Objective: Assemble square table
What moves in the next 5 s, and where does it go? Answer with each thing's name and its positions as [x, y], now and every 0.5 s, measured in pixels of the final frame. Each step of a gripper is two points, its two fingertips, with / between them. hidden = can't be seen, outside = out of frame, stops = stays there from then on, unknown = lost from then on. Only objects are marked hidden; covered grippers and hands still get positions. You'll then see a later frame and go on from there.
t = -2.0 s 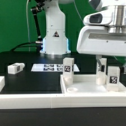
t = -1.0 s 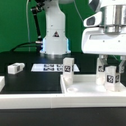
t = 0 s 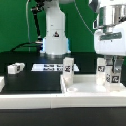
white square tabletop: [92, 86] [90, 84] [87, 84] stops
white table leg: [113, 79] [112, 79] [107, 79] stops
gripper: [111, 71]/[116, 72] [112, 71]/[113, 71] [109, 71]/[108, 71] [109, 69]/[117, 71] [103, 68]/[120, 70] [89, 60]/[114, 60] [87, 60]/[111, 61] [68, 56]/[92, 56] [62, 56]/[86, 57] [44, 57]/[67, 58] [27, 57]/[49, 58]

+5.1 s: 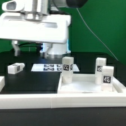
gripper: [20, 56]/[42, 58] [5, 56]/[25, 59] [3, 56]/[21, 59] [5, 56]/[22, 59] [0, 54]/[15, 56] [1, 54]/[14, 55] [2, 53]/[16, 54] [2, 51]/[17, 52] [5, 51]/[20, 52] [7, 52]/[23, 52] [15, 54]/[30, 54]

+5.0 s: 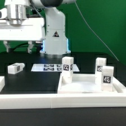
gripper: [15, 54]/[30, 54] [22, 55]/[38, 56] [19, 53]/[36, 54] [11, 49]/[27, 50] [9, 48]/[25, 49] [7, 53]/[23, 52] [10, 54]/[25, 53] [7, 57]/[22, 56] [4, 61]/[17, 63] [4, 62]/[16, 64] [5, 63]/[17, 64]

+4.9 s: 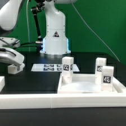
white table leg: [16, 68] [16, 68] [16, 68] [16, 68] [16, 68] [17, 68] [17, 67] [19, 63] [19, 63] [26, 60] [30, 64]
gripper: [4, 63]/[16, 65] [5, 64]/[18, 66] [6, 66]/[19, 67] [8, 67]/[21, 68] [9, 68]/[22, 69] [12, 69]/[19, 69] [11, 68]/[17, 69] [17, 60]/[23, 61] [13, 63]/[20, 64] [22, 59]/[29, 60] [26, 61]/[33, 62]

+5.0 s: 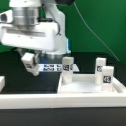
white table leg: [30, 64] [40, 62] [48, 61] [49, 63] [54, 64] [57, 65] [57, 65] [61, 65] [63, 65] [69, 65] [68, 69]
gripper: [26, 61]/[33, 62] [36, 59]/[45, 59] [44, 58]/[53, 58] [42, 59]/[52, 59] [47, 59]/[57, 60] [54, 59]/[64, 60] [52, 60]/[62, 61] [57, 60]/[67, 60] [60, 58]/[71, 58] [63, 60]/[74, 60] [61, 64]/[72, 65]

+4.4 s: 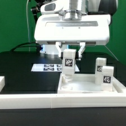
white square tabletop: [87, 84] [87, 84] [87, 84] [87, 84] [86, 84] [85, 84] stops
white table leg: [68, 69] [68, 69] [68, 69] [67, 69] [65, 69] [63, 69] [62, 69] stops
white table leg: [100, 70] [100, 70] [100, 70] [100, 70] [98, 70] [96, 70] [94, 69] stops
white table leg: [69, 65] [68, 68] [68, 71] [67, 74] [67, 74] stops
gripper: [65, 59]/[75, 59] [61, 64]/[72, 64] [62, 66]/[73, 66] [63, 69]/[74, 69] [63, 69]/[73, 70] [64, 69]/[74, 70] [58, 69]/[79, 71] [57, 69]/[80, 71] [54, 64]/[77, 66] [56, 68]/[79, 69] [56, 69]/[79, 69]

